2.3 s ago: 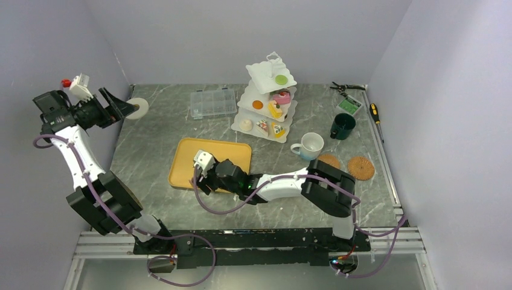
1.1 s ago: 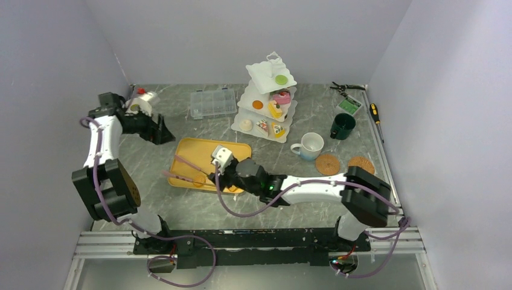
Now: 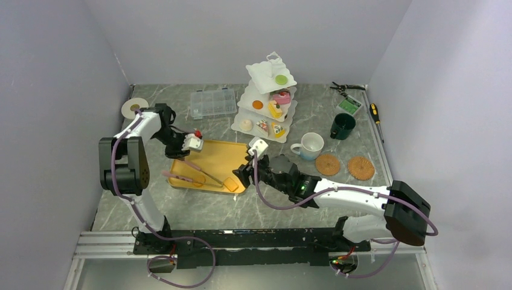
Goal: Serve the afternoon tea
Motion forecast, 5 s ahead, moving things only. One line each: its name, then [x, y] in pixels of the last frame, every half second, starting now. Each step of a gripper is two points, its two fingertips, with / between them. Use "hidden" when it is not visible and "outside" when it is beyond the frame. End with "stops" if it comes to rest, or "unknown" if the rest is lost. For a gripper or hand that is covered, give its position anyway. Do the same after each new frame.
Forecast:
pink-tipped metal tongs: [193, 174] [199, 168] [202, 143] [205, 134] [209, 141] [212, 146] [214, 148] [217, 182] [210, 184] stops
rectangular orange biscuit: [230, 185] [235, 180] [237, 177] stops
robot's left gripper: [186, 153]/[184, 161] [187, 162]/[187, 163] [187, 136]/[187, 136] [195, 134]/[195, 134] [202, 142]/[202, 142] [206, 145]/[206, 145] [206, 142]/[206, 143] [206, 136]/[206, 144] [204, 148]/[205, 155] [188, 137]/[190, 145] [184, 128]/[188, 139]
robot's right gripper: [233, 170]/[245, 158] [237, 168]/[249, 156] [232, 165]/[248, 145] [217, 169]/[226, 146] [207, 160]/[209, 133] [201, 163]/[200, 135] [198, 160]/[200, 133] [202, 162]/[206, 137] [219, 181]/[226, 162] [215, 179]/[217, 169] [220, 183]/[221, 179]

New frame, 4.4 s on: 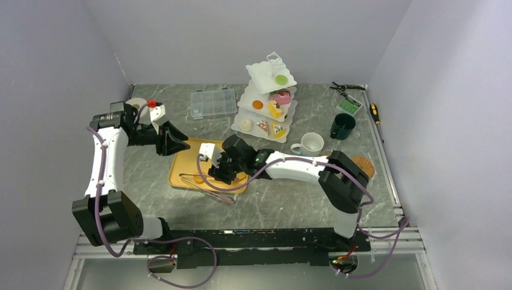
pink-tipped metal tongs: [210, 184] [210, 184] [213, 174] [213, 109] [218, 93] [210, 94] [210, 89] [214, 105] [226, 121] stops
robot's left gripper: [189, 138]/[191, 146] [185, 129]/[188, 139] [177, 114]/[182, 124] [177, 106]/[181, 119] [202, 127]/[201, 146] [206, 129]/[204, 146] [205, 134]/[205, 135] [204, 141]/[204, 142] [209, 154]/[208, 154] stops
robot's right gripper: [215, 179]/[218, 169] [218, 182]/[219, 176] [220, 170]/[221, 170] [223, 112]/[224, 111] [224, 94]/[225, 93] [210, 97]/[210, 96] [211, 106]/[216, 98] [230, 140]/[230, 113] [223, 140]/[222, 111] [212, 147]/[210, 117] [210, 145]/[209, 119]

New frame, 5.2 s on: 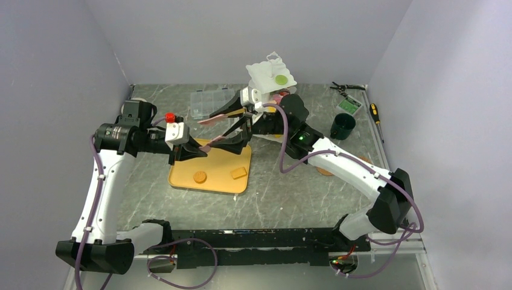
pink-tipped metal tongs: [225, 125] [225, 125] [225, 124] [224, 124] [224, 123] [224, 123] [224, 123] [224, 126] [227, 130] [226, 145] [212, 158]
robot's left gripper: [208, 153]/[208, 153] [207, 153]/[207, 154] [208, 153]/[208, 154] [208, 152]/[208, 153] [208, 153]/[208, 154] [208, 152]/[208, 153] [208, 151]/[208, 152] [207, 148]/[207, 150] [205, 136]/[207, 162] [168, 112]/[185, 123] [147, 111]/[167, 113]
robot's right gripper: [209, 145]/[209, 118] [205, 144]/[206, 115] [213, 149]/[215, 120] [216, 146]/[216, 116] [214, 143]/[212, 115] [212, 143]/[209, 116] [210, 140]/[209, 118] [211, 139]/[210, 123] [214, 141]/[214, 126] [208, 156]/[211, 142] [197, 166]/[203, 153]

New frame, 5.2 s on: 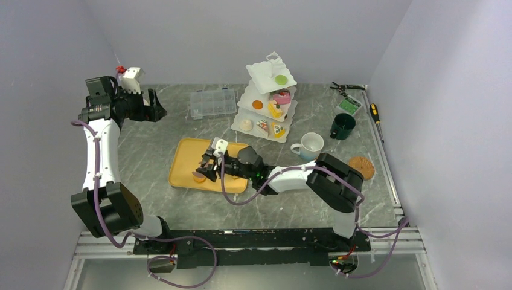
pink-tipped metal tongs: [207, 163] [205, 164] [204, 165] [204, 166] [204, 166] [205, 165] [206, 165] [211, 151] [233, 95] [255, 64] [260, 63]
round orange biscuit: [200, 177] [199, 177] [198, 177] [198, 178] [198, 178] [199, 177] [199, 177] [201, 162] [219, 103] [243, 72] [250, 71]
robot's right gripper: [196, 169]/[201, 157] [194, 172]/[200, 159] [192, 174]/[199, 161] [193, 175]/[200, 161] [193, 175]/[200, 161] [194, 176]/[201, 162] [195, 173]/[201, 163] [199, 163]/[204, 153] [214, 95]/[222, 85] [249, 59]/[259, 52] [251, 63]/[262, 56]

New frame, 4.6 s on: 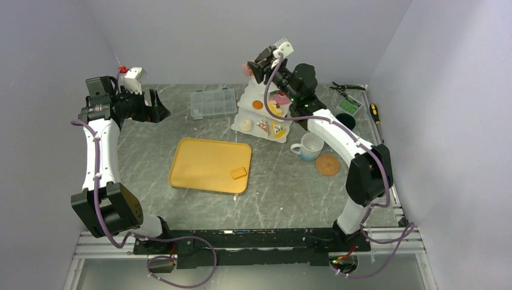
pink-tipped metal tongs: [258, 63] [261, 63] [260, 65] [241, 106] [243, 157] [240, 163] [240, 164] [240, 163] [242, 158] stops
round orange biscuit: [248, 70] [251, 71] [257, 74] stops
robot's right gripper: [249, 62]/[259, 55] [251, 62]/[263, 55] [249, 65]/[263, 56] [228, 111]/[240, 97] [233, 162]/[241, 148] [231, 169]/[239, 156] [231, 171]/[239, 157] [232, 169]/[240, 155] [234, 162]/[242, 149] [234, 164]/[241, 151] [233, 161]/[239, 152]

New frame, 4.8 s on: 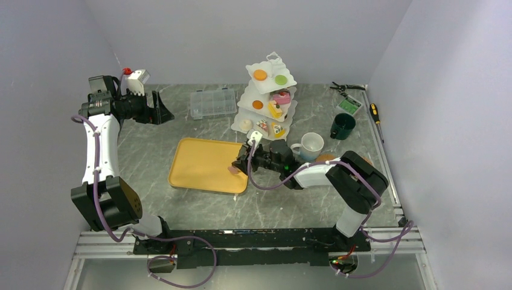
pink-tipped metal tongs: [241, 159] [241, 148] [251, 117] [284, 69] [315, 58] [303, 50] [292, 47] [288, 48] [313, 40] [260, 94] [222, 139]
rectangular orange biscuit: [238, 171] [237, 161] [244, 129] [273, 81] [305, 70] [293, 64] [282, 62] [278, 67] stops
robot's right gripper: [232, 163]/[239, 151] [234, 159]/[239, 151] [236, 118]/[242, 109] [273, 68]/[283, 62] [308, 52]/[318, 49] [293, 51]/[303, 48] [282, 44]/[292, 41] [277, 47]/[290, 43] [296, 36]/[311, 30] [250, 86]/[260, 72] [208, 150]/[213, 138]

